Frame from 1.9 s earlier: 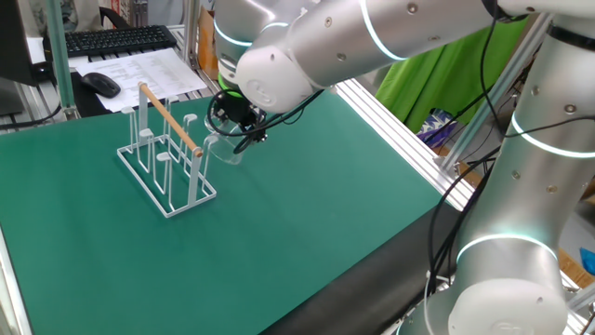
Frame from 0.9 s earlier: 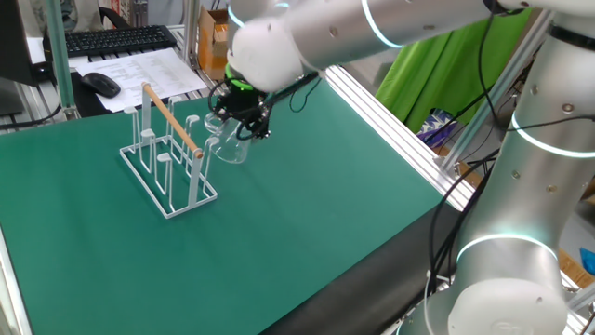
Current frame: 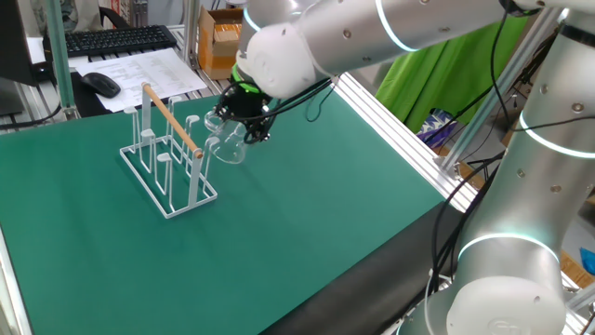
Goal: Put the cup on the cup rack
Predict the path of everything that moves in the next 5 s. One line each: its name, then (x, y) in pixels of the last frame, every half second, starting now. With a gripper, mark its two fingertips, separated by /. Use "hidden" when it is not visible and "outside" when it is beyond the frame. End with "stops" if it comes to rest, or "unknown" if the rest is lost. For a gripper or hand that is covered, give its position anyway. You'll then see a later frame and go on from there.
clear glass mug: (230, 139) (222, 141) (223, 143) (220, 144) (218, 145) stops
gripper: (223, 127)/(249, 142) (217, 129)/(243, 145) (216, 129)/(243, 145) (215, 129)/(241, 146) (212, 131)/(238, 147) (211, 131)/(237, 147) (210, 132)/(237, 148) (209, 132)/(238, 149) (208, 132)/(238, 149) (204, 131)/(240, 151) (205, 129)/(244, 149)

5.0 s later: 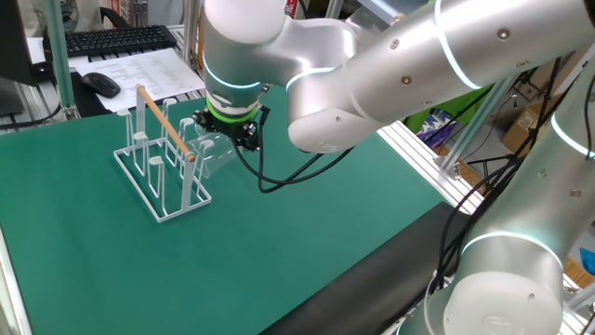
gripper: (206, 131)/(243, 149) (216, 131)/(250, 144) (224, 128)/(257, 139) (230, 123)/(269, 135) (237, 122)/(274, 133) (242, 126)/(264, 133) (241, 129)/(258, 134) (250, 129)/(264, 133) (265, 129)/(265, 129) (260, 130)/(260, 130) (253, 132)/(253, 132)

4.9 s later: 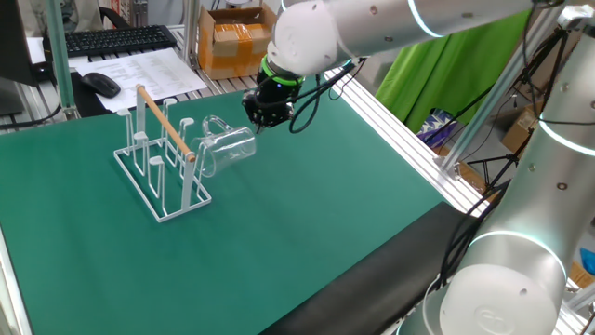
clear glass mug: (223, 147) (221, 151) (218, 155) (216, 158) (213, 163) stops
gripper: (255, 132)/(255, 132) (249, 133)/(249, 133) (244, 134)/(244, 134) (244, 134)/(244, 134) (250, 132)/(252, 132) (247, 132)/(253, 133) (248, 132)/(254, 133) (248, 132)/(254, 133) (248, 132)/(254, 133) (239, 139)/(245, 140) (239, 141)/(239, 141)

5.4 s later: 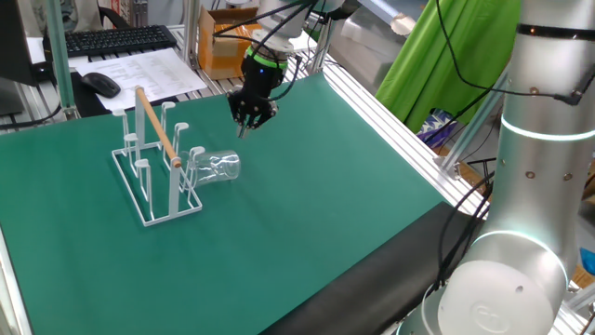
gripper: (240, 137)/(240, 137) (232, 135)/(243, 141) (226, 127)/(250, 144) (223, 127)/(245, 147) (219, 130)/(239, 150) (215, 135)/(237, 156) (209, 138)/(235, 163) (211, 143)/(238, 168) (208, 148)/(233, 175) (207, 155)/(227, 176) (205, 155)/(226, 179)

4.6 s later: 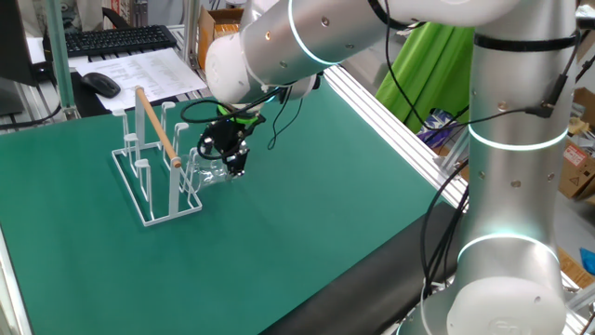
clear glass mug: (207, 171) (206, 171) (205, 170) (206, 167) (207, 164) (207, 161) (213, 152) (217, 147) stops
gripper: (207, 156)/(226, 177) (204, 155)/(227, 180) (200, 155)/(225, 182) (200, 156)/(224, 181) (203, 153)/(225, 172) (205, 146)/(228, 164) (209, 139)/(234, 155) (214, 136)/(240, 151) (217, 132)/(244, 145) stops

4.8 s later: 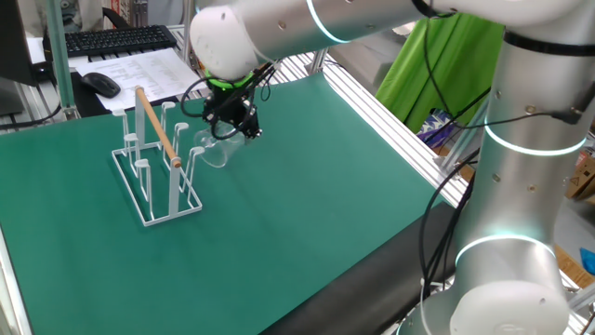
clear glass mug: (219, 145) (219, 145) (219, 144) (217, 145) (213, 148) (212, 150) (211, 151) (212, 153) (209, 156) (204, 156) (202, 156)
gripper: (216, 132)/(245, 142) (214, 132)/(244, 141) (217, 130)/(247, 141) (218, 130)/(246, 143) (214, 131)/(241, 146) (214, 131)/(241, 147) (213, 130)/(241, 148) (207, 133)/(235, 150) (210, 134)/(240, 152) (205, 134)/(235, 151) (203, 136)/(233, 152)

